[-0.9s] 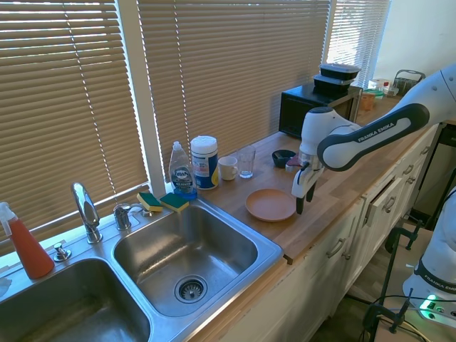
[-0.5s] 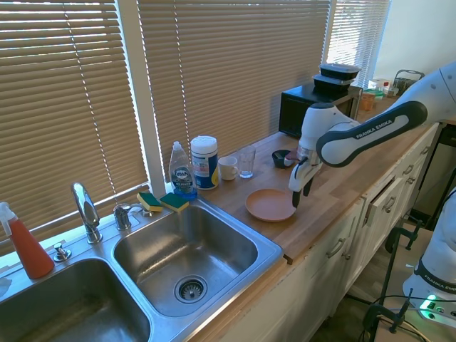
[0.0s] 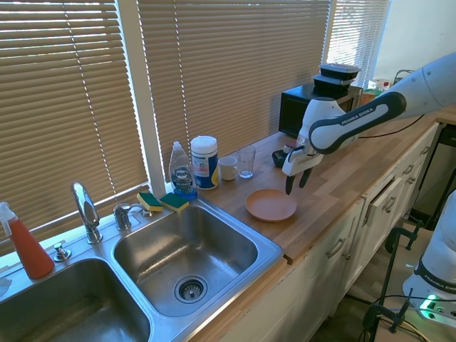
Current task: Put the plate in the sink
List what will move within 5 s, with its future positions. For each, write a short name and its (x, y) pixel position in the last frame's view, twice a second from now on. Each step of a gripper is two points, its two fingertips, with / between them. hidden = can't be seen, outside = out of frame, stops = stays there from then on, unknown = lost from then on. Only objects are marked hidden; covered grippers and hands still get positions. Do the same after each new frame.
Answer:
orange plate: (271, 205) (271, 205) (271, 205) (270, 206) (267, 207) (265, 207) (261, 204) (243, 208) (216, 216) (196, 235) (186, 259)
gripper: (299, 189)/(287, 195) (291, 194)/(278, 196) (286, 196)/(273, 199) (282, 198)/(270, 200) (279, 199)/(272, 200) (276, 201)/(275, 201) (274, 199)/(274, 199) (260, 195)/(260, 195) (229, 205)/(229, 205) (211, 220)/(211, 220) (201, 245)/(201, 245)

